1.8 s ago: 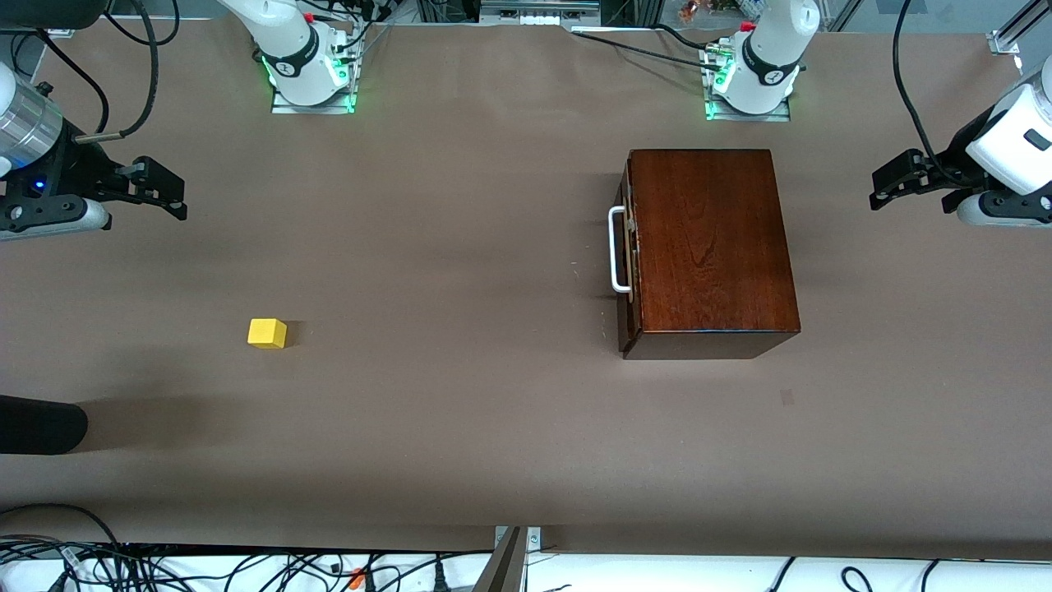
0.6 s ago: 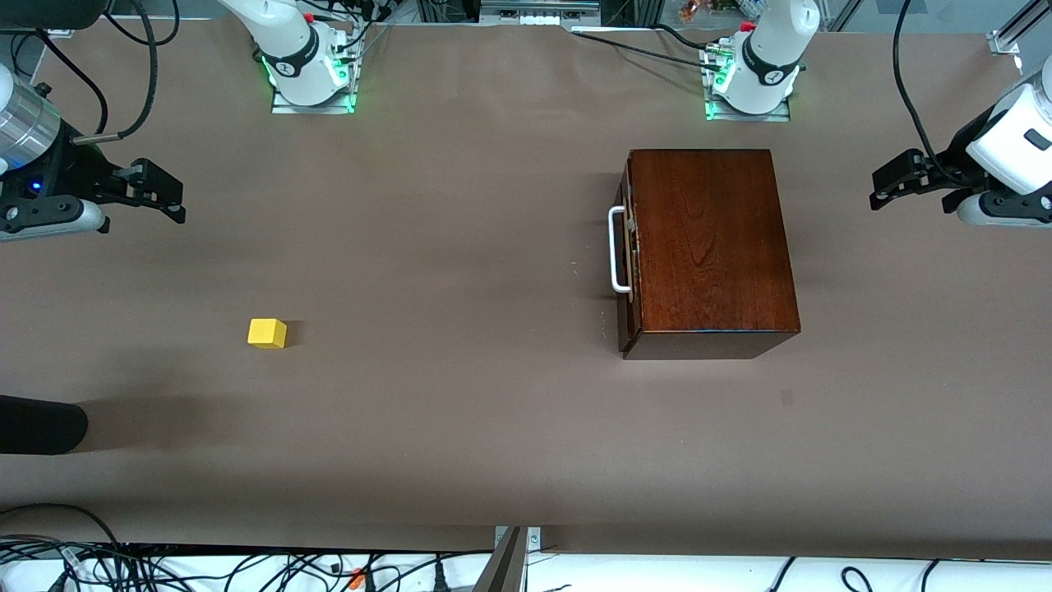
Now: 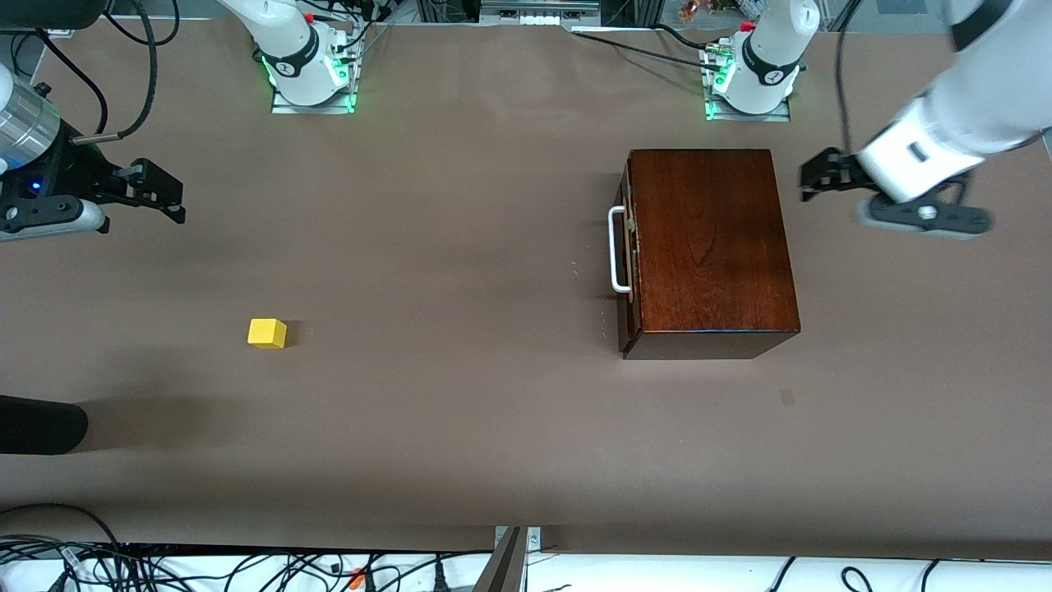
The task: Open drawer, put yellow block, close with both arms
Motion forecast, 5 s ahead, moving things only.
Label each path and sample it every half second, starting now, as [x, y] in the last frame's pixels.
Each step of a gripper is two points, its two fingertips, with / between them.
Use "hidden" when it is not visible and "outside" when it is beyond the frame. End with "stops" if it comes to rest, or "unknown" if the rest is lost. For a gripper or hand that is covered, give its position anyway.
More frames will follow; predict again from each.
wooden drawer with white handle: [687, 252] [687, 252] [687, 252] [687, 252] [687, 252] [687, 252] [687, 252] [683, 252] [678, 252] [669, 252] [657, 252]
robot's left gripper: [808, 194]/[873, 204] [676, 204]/[734, 211] [581, 221]/[634, 221] [557, 237]/[604, 234] [565, 245]/[612, 242] [575, 243]/[620, 240] [575, 242]/[619, 240] [570, 241]/[613, 237] [559, 243]/[603, 239] [554, 244]/[598, 240] [530, 243]/[575, 240]

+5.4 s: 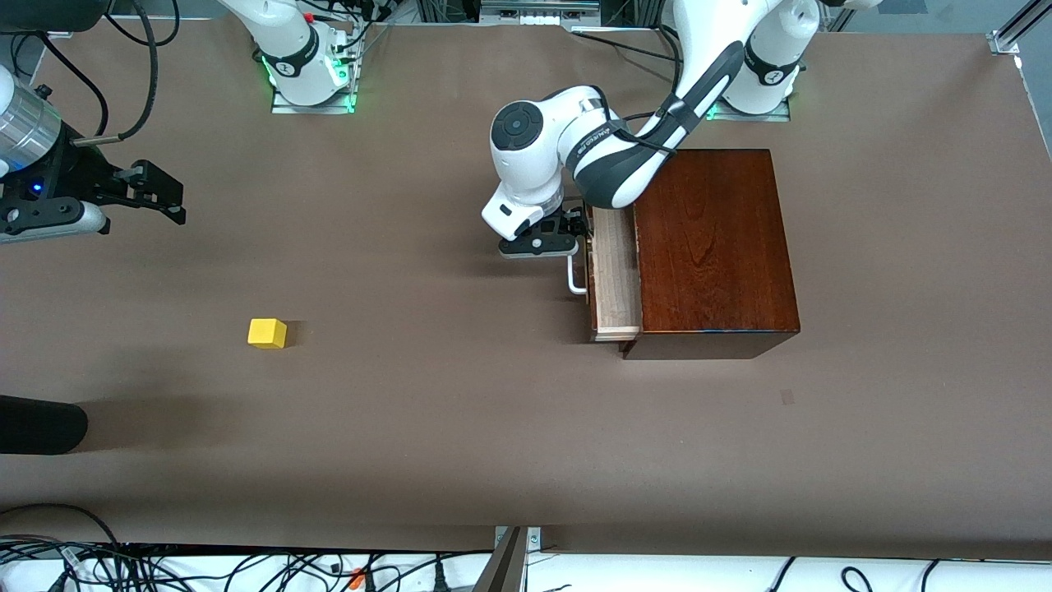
yellow block: [266, 334] [266, 334] [266, 334] [266, 334] [266, 334] [266, 334] [266, 334] [266, 334] [267, 339] [347, 307] [456, 262]
robot's left gripper: [525, 243]/[570, 240] [521, 236]/[567, 235] [555, 222]/[607, 221] [681, 236]/[746, 238] [811, 220]/[880, 230] [891, 203]/[961, 211] [897, 200]/[968, 207] [891, 199]/[955, 206] [894, 203]/[960, 210] [890, 210]/[954, 218] [886, 211]/[951, 219]
robot's right gripper: [111, 228]/[180, 219] [111, 228]/[180, 219] [116, 250]/[184, 241] [162, 296]/[221, 288] [209, 329]/[259, 323] [234, 330]/[278, 326] [241, 328]/[282, 324] [247, 329]/[278, 326] [247, 336]/[274, 333] [313, 316]/[341, 302] [481, 256]/[502, 232]

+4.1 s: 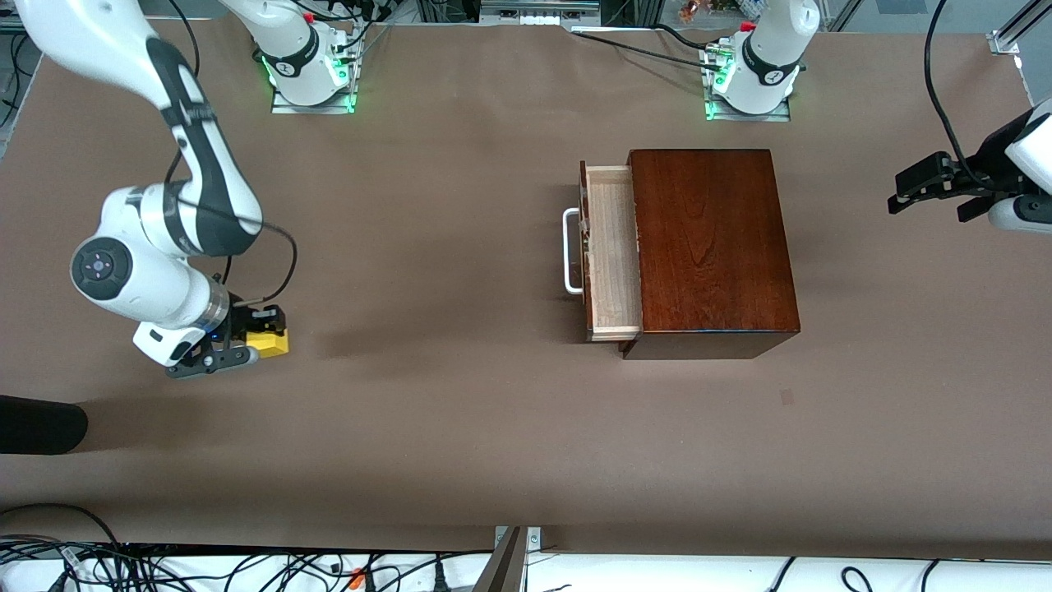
yellow block: [268, 340] [377, 295] [485, 249] [590, 206] [596, 213] [602, 221] [607, 227] stops
robot's right gripper: [250, 337]/[278, 331] [354, 303]/[382, 285] [513, 242]/[531, 217] [579, 215]/[587, 191] [600, 224]/[604, 202] [603, 231]/[606, 209] [602, 236]/[603, 214] [602, 237]/[602, 215] [598, 242]/[599, 215] [594, 243]/[597, 205] [467, 251]/[503, 202]

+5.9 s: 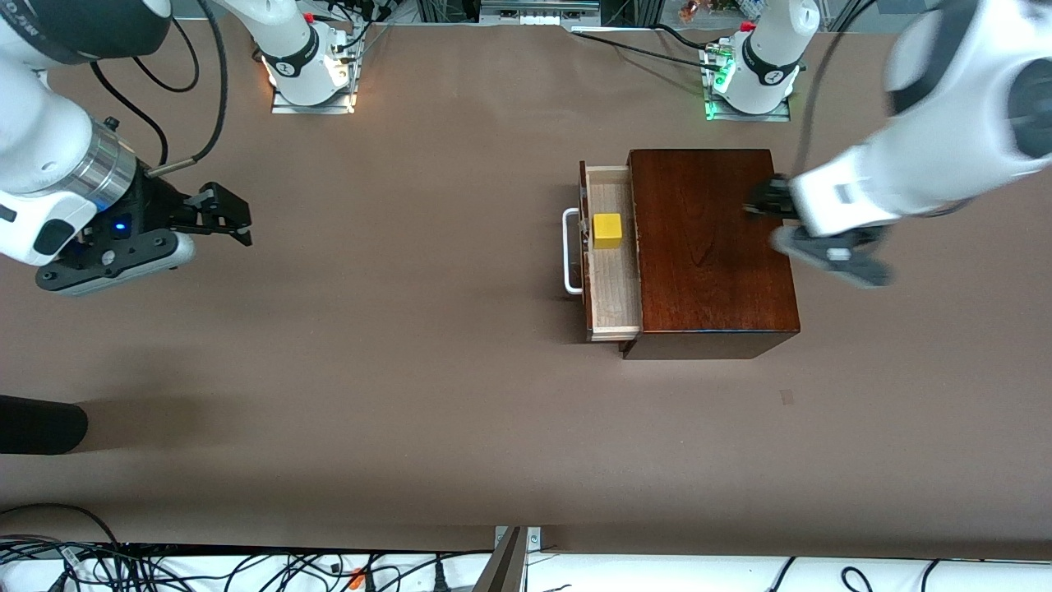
wooden drawer with white handle: [643, 252] [643, 252] [645, 252] [649, 252] [652, 252] [667, 252] [683, 252] stops
robot's left gripper: [750, 214]/[805, 240] [599, 228]/[631, 272] [537, 210]/[542, 260] [541, 216]/[536, 260] [568, 220]/[565, 264] [595, 229]/[595, 274] [607, 235]/[609, 279] [579, 219]/[596, 264] [652, 222]/[694, 263] [820, 243]/[885, 265] [904, 204]/[977, 211]
robot's right gripper: [177, 262]/[245, 241] [154, 272]/[219, 262] [139, 268]/[205, 260] [134, 269]/[200, 261] stops

